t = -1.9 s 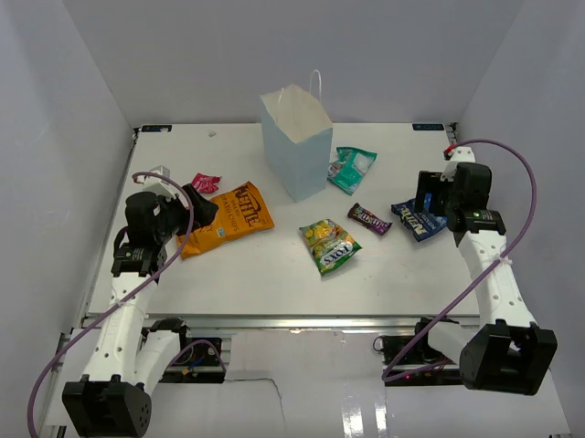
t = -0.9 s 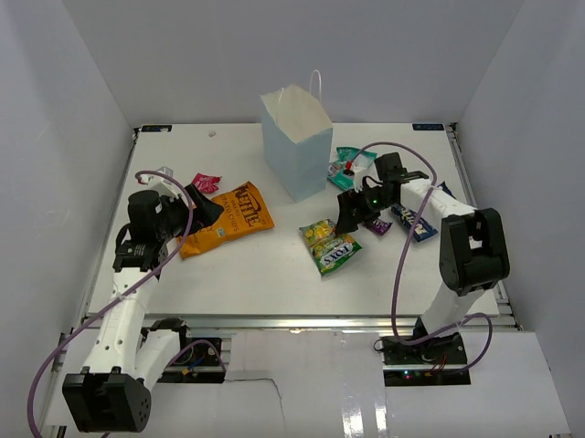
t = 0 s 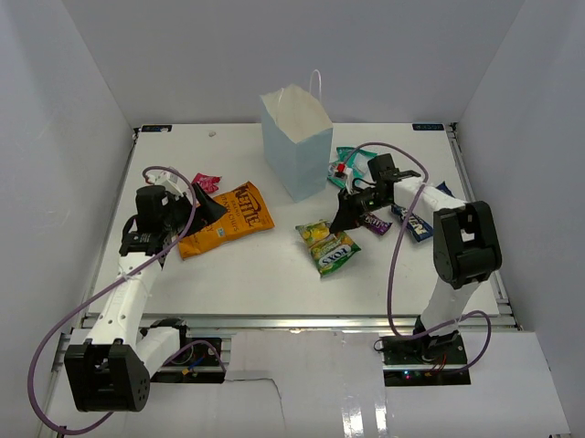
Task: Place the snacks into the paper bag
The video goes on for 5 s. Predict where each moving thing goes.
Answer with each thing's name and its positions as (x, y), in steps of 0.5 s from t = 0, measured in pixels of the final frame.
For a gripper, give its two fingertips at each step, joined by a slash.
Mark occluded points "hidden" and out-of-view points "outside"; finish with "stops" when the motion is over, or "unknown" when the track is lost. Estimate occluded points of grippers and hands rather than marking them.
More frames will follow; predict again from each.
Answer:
green and yellow candy bag: (328, 246) (325, 162) (307, 98) hidden hidden hidden hidden hidden hidden hidden hidden
small pink snack packet: (205, 183) (205, 183) (205, 183) (205, 183) (205, 183) (206, 181) (208, 179) (212, 172) (219, 147) (258, 99) (289, 71)
robot's left gripper: (203, 220)/(225, 209) (204, 216)/(226, 205) (204, 211)/(226, 200) (198, 202)/(219, 187) (195, 193)/(213, 177) (194, 200)/(206, 181) (201, 187)/(202, 186) (204, 170)/(204, 170) (210, 147)/(210, 147) (248, 98)/(248, 98) (276, 67)/(276, 67)
robot's right gripper: (330, 230)/(330, 229) (331, 145)/(331, 144) (316, 72)/(317, 71) (304, 98)/(320, 86) (357, 176)/(374, 158) (369, 216)/(384, 202) stops

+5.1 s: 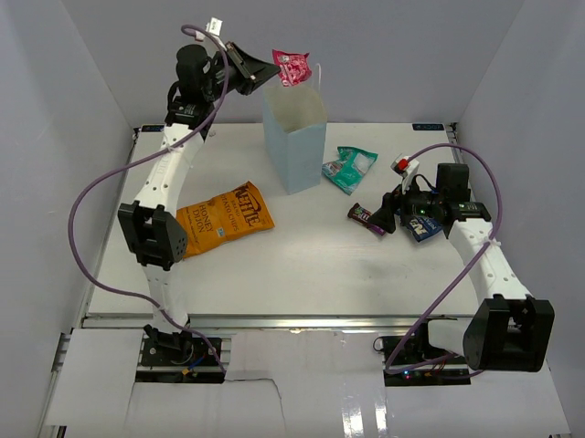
brown and purple candy packet: (369, 219) (369, 219) (369, 219) (369, 219) (357, 192) (327, 120) (293, 128) hidden hidden hidden hidden
robot's left gripper: (277, 67)/(277, 67) (279, 95)/(290, 83) (247, 111)/(267, 103) (214, 210)/(238, 203) (213, 214)/(236, 206) (215, 219)/(238, 210) (215, 225)/(237, 216) (220, 233)/(240, 222) (227, 232)/(246, 221) stops
robot's right gripper: (368, 219)/(382, 203) (369, 218)/(384, 202) (361, 231)/(379, 213) (366, 230)/(374, 219) (368, 223)/(369, 222) (329, 128)/(329, 127) (290, 102)/(306, 94) (343, 121)/(363, 106) (405, 225)/(434, 221) (407, 238)/(433, 224) (414, 231)/(414, 230)

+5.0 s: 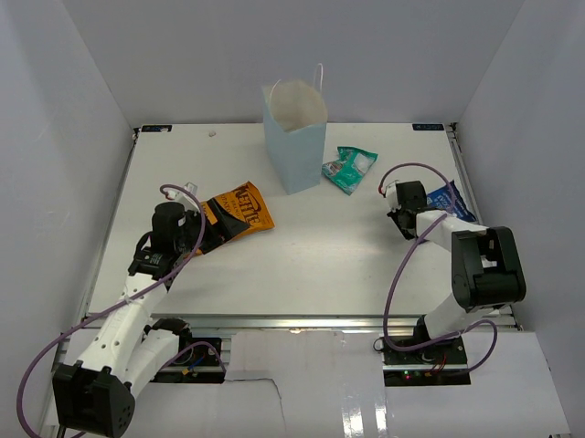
dark blue chip bag: (437, 211) (400, 184) (388, 208) (385, 224) (383, 230) (382, 230) (380, 231) (368, 235) (353, 231) (352, 219) (351, 208)
robot's left gripper: (229, 236)/(247, 225) (229, 235)/(247, 225) (229, 235)/(247, 225) (232, 236)/(249, 226) (303, 247)/(320, 232) (349, 238)/(362, 226) (360, 233)/(360, 233) (361, 217)/(361, 217) (358, 217)/(358, 217) (355, 204)/(355, 204) (353, 195)/(353, 195)
robot's right gripper: (415, 231)/(416, 230) (414, 163)/(414, 163) (398, 123)/(398, 123) (355, 182)/(369, 168) (384, 222)/(408, 211) (400, 222)/(423, 211) (390, 260)/(397, 230) (384, 266)/(387, 233) (361, 265)/(364, 232) (352, 238)/(372, 216) (353, 228)/(362, 220)

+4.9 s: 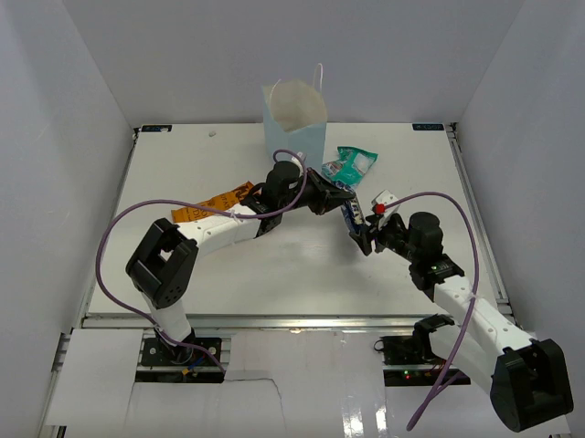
dark blue chip bag: (352, 212) (349, 199) (347, 192) (345, 193) (344, 205) (347, 213) (349, 218) (350, 221) (348, 207) (334, 148) (308, 71)
robot's left gripper: (353, 197)/(353, 197) (353, 191)/(353, 191) (351, 183)/(351, 183) (351, 183)/(351, 183) (351, 190)/(351, 190) (349, 194)/(349, 194) (347, 198)/(347, 198) (344, 205)/(347, 197) (321, 190)/(329, 180) (256, 216)/(272, 209) (230, 237)/(247, 227)
robot's right gripper: (350, 231)/(366, 217) (356, 212)/(358, 211) (347, 212)/(369, 194) (333, 214)/(355, 197) (330, 201)/(347, 187) (331, 206)/(348, 191) (335, 207)/(343, 200) (338, 214)/(341, 211) (339, 206)/(339, 205) (329, 132)/(329, 132) (303, 58)/(303, 58)

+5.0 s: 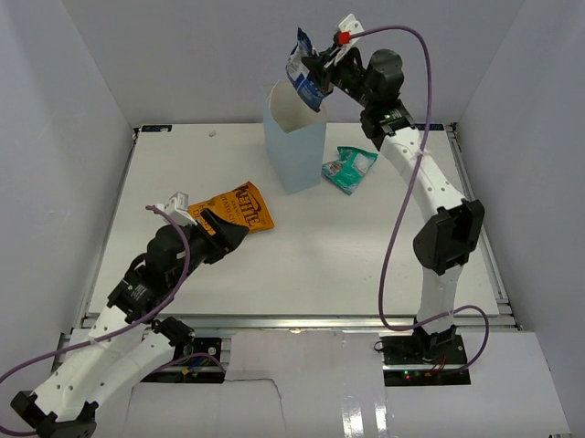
dark blue chip bag: (308, 71) (304, 80) (298, 107) (292, 129) stops
orange chip bag: (222, 220) (222, 220) (222, 220) (222, 220) (222, 220) (220, 221) (216, 226) (214, 232) (214, 232) (213, 232) (201, 232)
robot's left gripper: (230, 237)/(247, 227) (230, 239)/(246, 228) (234, 243)/(253, 231) (233, 223)/(261, 225) (246, 212)/(271, 216) (238, 224)/(262, 224) (234, 239)/(257, 238) (237, 227)/(266, 226) (249, 217)/(278, 219) (233, 238)/(259, 238) (229, 235)/(243, 235)
robot's right gripper: (303, 58)/(303, 58) (300, 67)/(301, 66) (288, 83)/(314, 64) (334, 172)/(346, 147) (355, 233)/(366, 211) (355, 238)/(366, 218) (354, 242)/(365, 221) (355, 246)/(366, 225) stops

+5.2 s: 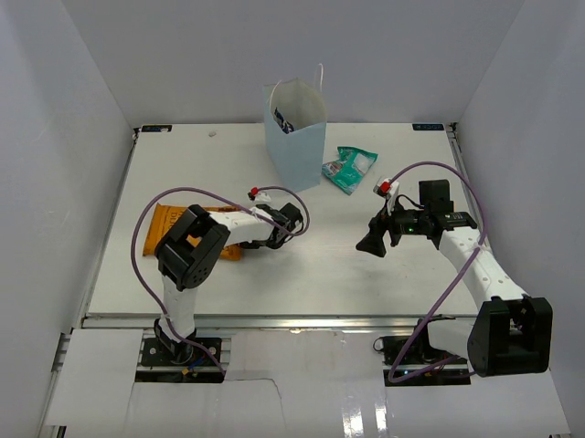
orange chip bag: (195, 233) (214, 232) (254, 231) (265, 233) (266, 248) (278, 247) (287, 169) (293, 48) (306, 45) (308, 83) (300, 103)
robot's left gripper: (233, 239)/(235, 239) (256, 231)/(256, 231) (282, 243)/(282, 243) (279, 237)/(279, 237) (273, 241)/(273, 241) (271, 230)/(278, 234) (224, 154)/(254, 157) (201, 182)/(230, 181) (197, 204)/(224, 200) (200, 215)/(226, 210) (205, 217)/(231, 212)
robot's right gripper: (356, 245)/(368, 225) (356, 257)/(359, 229) (327, 230)/(320, 198) (292, 241)/(278, 209) (281, 250)/(267, 225) (281, 241)/(281, 241) (305, 179)/(305, 178) (320, 28)/(320, 27) (320, 26)/(320, 26) (316, 77)/(316, 77) (296, 96)/(297, 96)

